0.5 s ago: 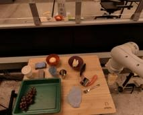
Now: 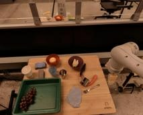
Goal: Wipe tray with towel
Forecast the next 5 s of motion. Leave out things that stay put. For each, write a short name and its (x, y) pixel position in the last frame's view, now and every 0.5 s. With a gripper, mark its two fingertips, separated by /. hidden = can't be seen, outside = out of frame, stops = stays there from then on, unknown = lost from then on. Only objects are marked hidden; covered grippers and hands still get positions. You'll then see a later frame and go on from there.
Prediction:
robot gripper: (111, 85)/(108, 77) (108, 86)/(105, 78) (105, 88)/(102, 79) (102, 89)/(99, 80) (100, 90)/(96, 81) (97, 92)/(93, 82) (94, 93)/(90, 83) (92, 95)/(87, 84) (89, 96)/(84, 85) (86, 98)/(81, 85) (86, 97)/(81, 85)

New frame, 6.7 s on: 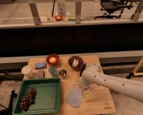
light blue-gray towel: (75, 97) (75, 97) (75, 97) (74, 97) (73, 97) (72, 96) (70, 96) (68, 95) (65, 93) (63, 92) (60, 91)
robot gripper: (84, 95)/(78, 81) (83, 94)/(77, 80) (82, 94)/(77, 82) (80, 98)/(74, 86) (79, 100)/(74, 88) (78, 101)/(73, 89) (76, 100)/(72, 89) (73, 99)/(69, 89) (71, 97)/(67, 88) (68, 95)/(64, 87) (65, 93)/(62, 86)

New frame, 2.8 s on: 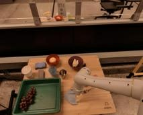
light blue-gray towel: (71, 96) (69, 95) (66, 94) (64, 93) (61, 91) (59, 90) (56, 89) (54, 88) (51, 87) (49, 85) (46, 84)
robot gripper: (77, 101)/(73, 90) (75, 99)/(70, 89) (72, 98)/(68, 88) (69, 96)/(65, 87) (66, 94)/(63, 86) (63, 92)/(60, 86) (61, 91)/(58, 85) (58, 89)/(55, 84) (55, 87)/(53, 83) (52, 85)/(50, 82) (50, 83)/(48, 81)

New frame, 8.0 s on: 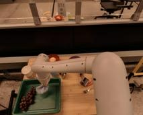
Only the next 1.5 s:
light blue-gray towel: (42, 89) (44, 90) (46, 91) (48, 92)
robot gripper: (45, 88)/(43, 86) (47, 89)/(45, 87) (49, 90)/(47, 88) (50, 90)/(49, 88)

